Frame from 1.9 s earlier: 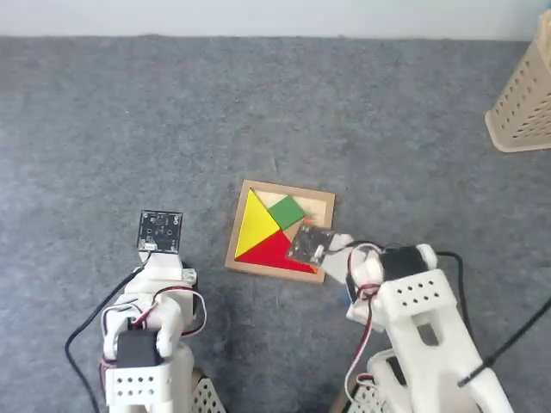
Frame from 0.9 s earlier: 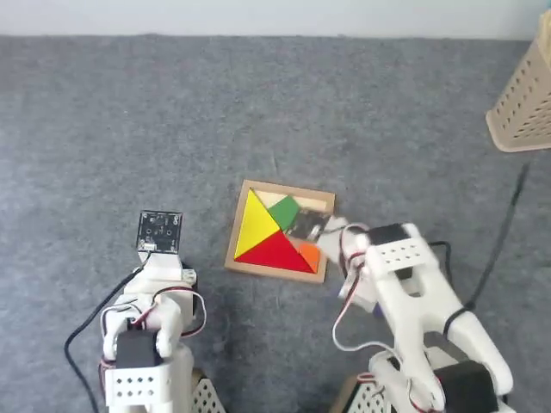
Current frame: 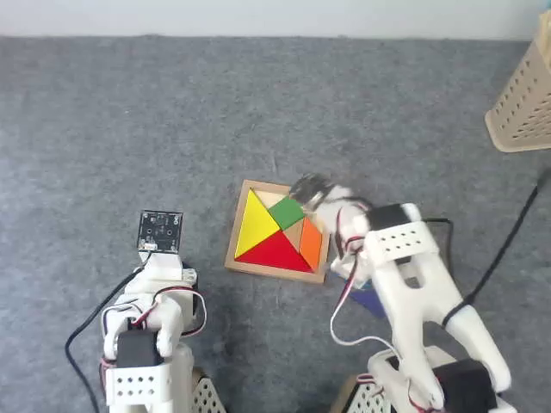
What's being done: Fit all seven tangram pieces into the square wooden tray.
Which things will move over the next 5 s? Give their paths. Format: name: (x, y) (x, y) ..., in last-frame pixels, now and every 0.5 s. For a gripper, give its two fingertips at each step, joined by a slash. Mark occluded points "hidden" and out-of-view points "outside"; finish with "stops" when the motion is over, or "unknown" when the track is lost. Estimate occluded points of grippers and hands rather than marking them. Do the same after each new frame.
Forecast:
small light blue triangle: (352, 274) hidden hidden hidden hidden hidden (313, 194) (284, 189) (271, 213) (268, 220) (268, 225)
right gripper: (355, 273)/(368, 256) (354, 283)/(361, 263) (354, 285)/(360, 264) (355, 269)/(362, 255) (357, 238)/(369, 227) (342, 211)/(356, 203) (306, 191)/(320, 184) (275, 184)/(292, 182) (262, 205)/(279, 210) (258, 213)/(277, 215) (263, 217)/(282, 215)

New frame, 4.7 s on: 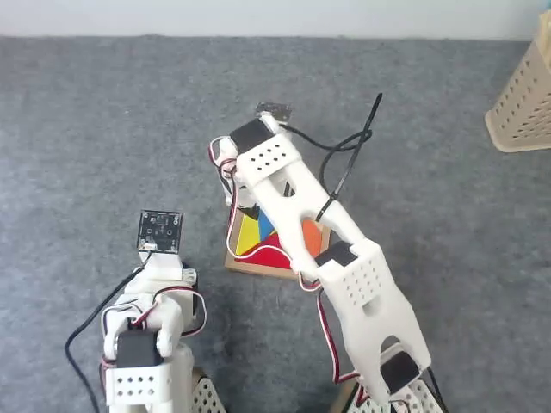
right gripper: (256, 217)/(275, 218) (267, 217)/(286, 212) (277, 218)/(294, 209) (279, 224)/(294, 215) (281, 231)/(294, 221) (281, 232)/(293, 222) (280, 230)/(291, 221) (284, 228)/(295, 220) (294, 223)/(304, 216) (303, 219)/(314, 213) (313, 214)/(325, 208)

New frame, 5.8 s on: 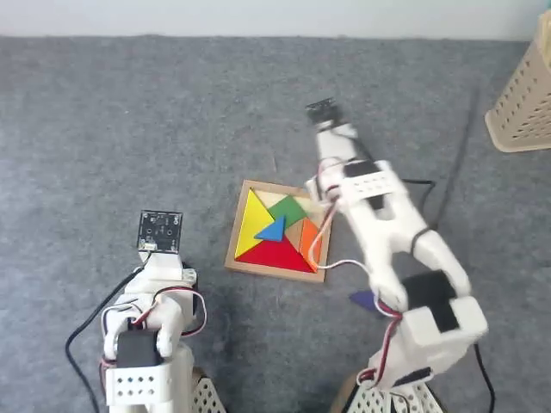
right gripper: (335, 201)/(346, 197) (423, 191)/(435, 191) outside outside outside outside outside outside outside outside outside

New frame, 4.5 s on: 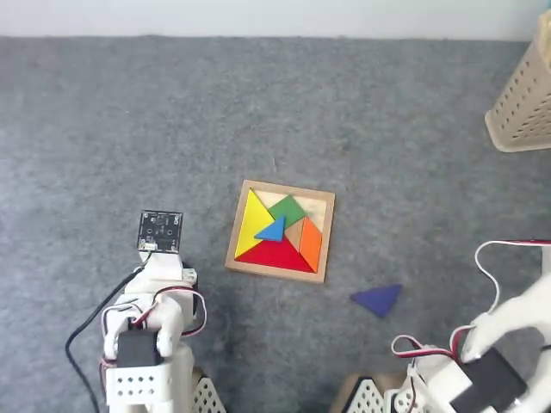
small light blue triangle: (273, 231) (273, 231) (273, 231) (273, 231) (273, 231) (273, 231) (273, 231) (273, 231) (270, 226) (267, 222) (267, 221)
right gripper: outside outside outside outside (469, 226)/(480, 231) (416, 229)/(427, 230) (350, 233)/(360, 230) (283, 237)/(293, 230) (281, 230)/(291, 224) (279, 224)/(288, 218) (281, 224)/(290, 218)

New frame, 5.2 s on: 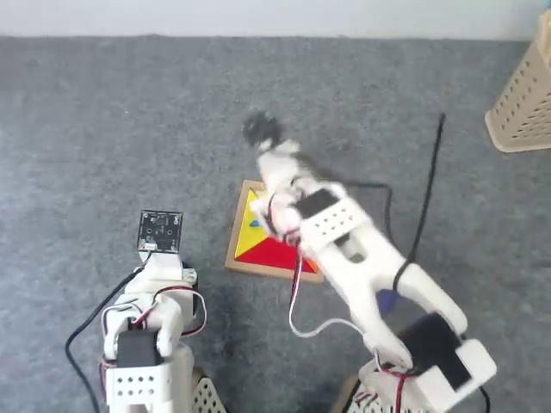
small light blue triangle: (267, 220) hidden hidden hidden hidden (269, 195) stops
dark purple triangle: (379, 299) (379, 299) (379, 299) hidden hidden (379, 297) (377, 292) (376, 287) (375, 282) (375, 282) (373, 278)
right gripper: (282, 225)/(291, 218) (270, 250)/(279, 242) (273, 233)/(281, 225) (276, 212)/(284, 205) (300, 223)/(309, 217) (328, 242)/(338, 236) (350, 259)/(359, 252) (371, 276)/(380, 268) (387, 287)/(397, 279) (378, 277)/(391, 275) (364, 275)/(383, 277)

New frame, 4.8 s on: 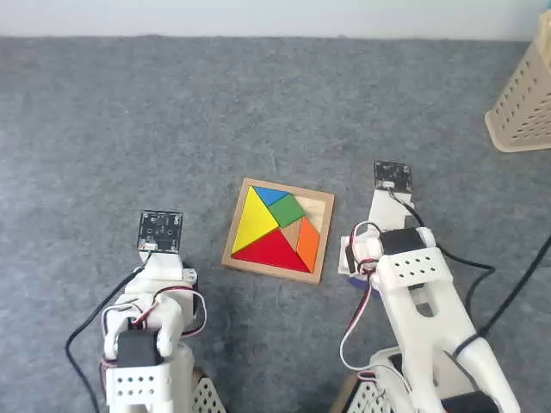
dark purple triangle: (375, 281) (372, 274) (384, 257) (394, 243) (393, 240) (395, 239) (384, 233) (373, 227) hidden hidden hidden
right gripper: (368, 277)/(383, 279) (358, 272)/(382, 275) (370, 248)/(397, 255) (378, 229)/(408, 240) (376, 231)/(405, 245) (383, 230)/(406, 241) (371, 228)/(395, 233) (360, 227)/(384, 225) stops

